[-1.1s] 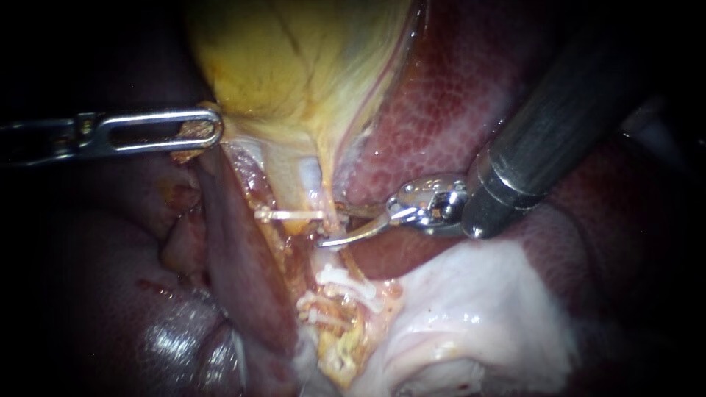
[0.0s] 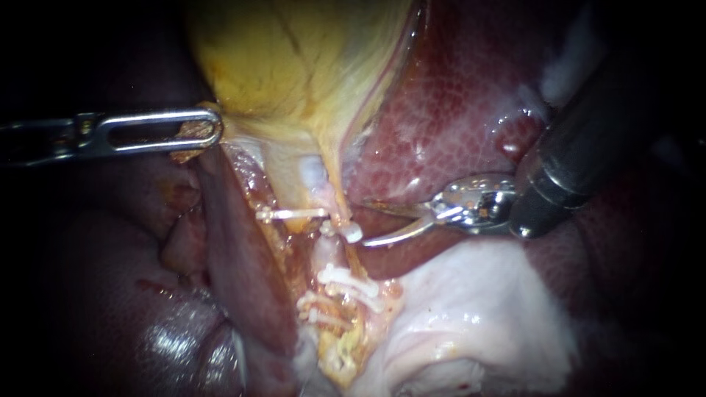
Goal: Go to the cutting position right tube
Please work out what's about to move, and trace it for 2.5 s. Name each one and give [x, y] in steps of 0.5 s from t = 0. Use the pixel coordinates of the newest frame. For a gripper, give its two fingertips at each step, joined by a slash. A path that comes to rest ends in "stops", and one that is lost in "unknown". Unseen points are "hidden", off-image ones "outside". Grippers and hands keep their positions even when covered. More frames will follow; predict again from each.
thin clipped tube (cystic artery): [346, 233] [347, 233] [345, 234] [340, 236] [334, 241] [334, 243]
right gripper: [362, 244]/[354, 202] [362, 271]/[356, 228] [325, 289]/[338, 248] [313, 290]/[327, 249] [292, 291]/[307, 251] [282, 291]/[299, 251]

